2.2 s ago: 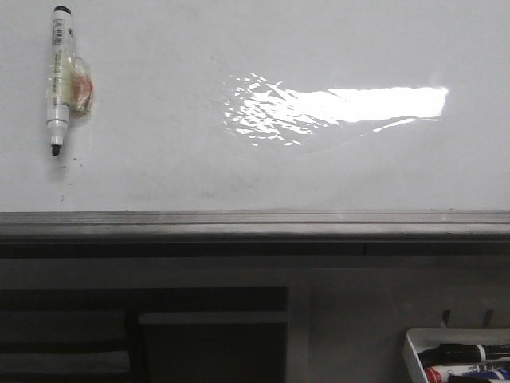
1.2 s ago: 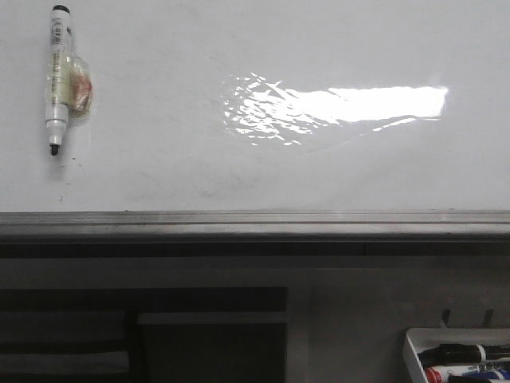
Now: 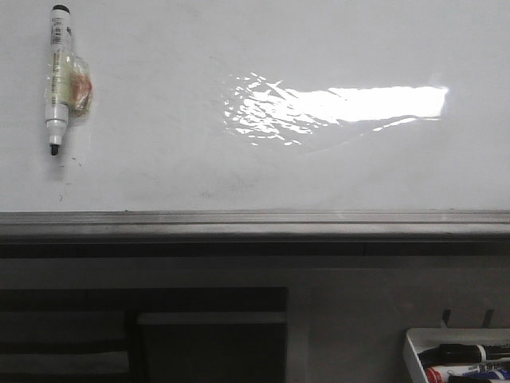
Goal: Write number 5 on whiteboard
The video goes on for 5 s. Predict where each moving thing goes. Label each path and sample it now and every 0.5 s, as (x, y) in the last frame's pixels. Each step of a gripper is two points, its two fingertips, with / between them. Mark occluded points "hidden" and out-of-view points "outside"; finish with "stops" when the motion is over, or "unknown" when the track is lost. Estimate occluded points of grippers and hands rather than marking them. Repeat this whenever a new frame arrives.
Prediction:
white marker with taped red magnet: (62, 81) (62, 81) (76, 80) (142, 118) (174, 123) (202, 127) (231, 130) (235, 93) (220, 22) (232, 51) (238, 61)
left gripper: outside (76, 92)/(65, 85) (87, 105)/(69, 82) (137, 154)/(123, 137) (163, 160)/(148, 131) (187, 162)/(171, 122) (211, 165)/(194, 112) (150, 108)/(115, 59) (68, 51)/(25, 17) (64, 55)/(19, 19) (64, 55)/(19, 19)
right gripper: outside outside outside outside outside outside (210, 113)/(247, 116) (213, 77)/(251, 80) (202, 6)/(237, 10) (214, 29)/(246, 37) (220, 41)/(253, 48)

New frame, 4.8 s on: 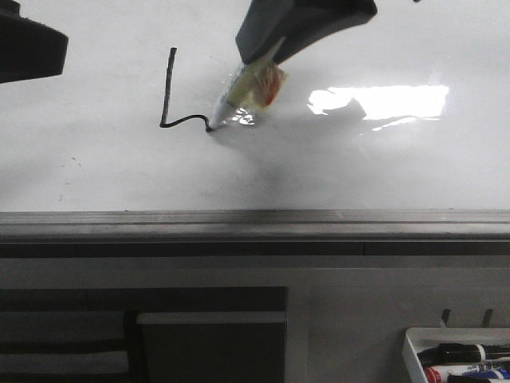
white marker with taped red magnet: (261, 73) (195, 40) (209, 8) (234, 2) (238, 0) (172, 8) (172, 49) (173, 57) (125, 58) (84, 86) (73, 98)
left gripper: (64, 55)/(19, 19) (64, 53)/(19, 18) (64, 55)/(20, 19) (65, 56)/(20, 20) (74, 61)/(31, 20) (116, 87)/(80, 36) (151, 139)/(126, 102) (158, 146)/(139, 118) (120, 141)/(101, 126) (93, 151)/(71, 97) outside
right gripper: (242, 52)/(274, 58) (176, 19)/(212, 28) (193, 2)/(226, 3) outside outside outside (147, 31)/(199, 34) (149, 32)/(200, 34) outside outside outside

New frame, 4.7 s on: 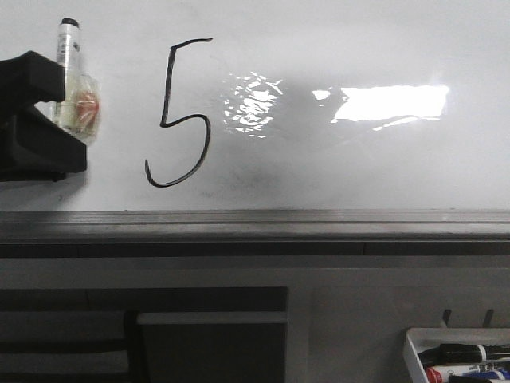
white marker with taped red magnet: (69, 100) (75, 96) (80, 92) (85, 89) stops

